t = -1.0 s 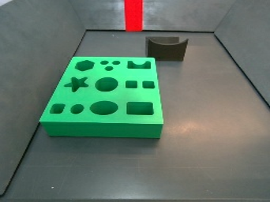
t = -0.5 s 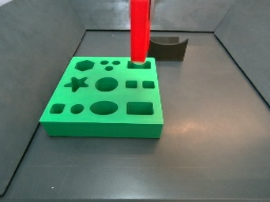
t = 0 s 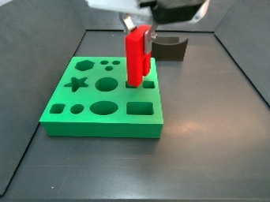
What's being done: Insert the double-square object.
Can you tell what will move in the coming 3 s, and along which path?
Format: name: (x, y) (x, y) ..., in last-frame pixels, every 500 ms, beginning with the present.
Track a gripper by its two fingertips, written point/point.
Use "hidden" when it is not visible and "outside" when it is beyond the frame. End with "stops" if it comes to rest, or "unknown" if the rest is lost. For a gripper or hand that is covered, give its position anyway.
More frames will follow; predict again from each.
red double-square peg: (139, 55) (139, 62) (138, 63) (139, 63) (142, 63) (139, 64) (144, 72)
gripper: (148, 51)/(132, 47) (147, 59)/(134, 53) (143, 62)/(136, 54) (139, 63)/(138, 54) (145, 64)/(144, 55) (140, 65)/(139, 55) (146, 72)/(146, 62)

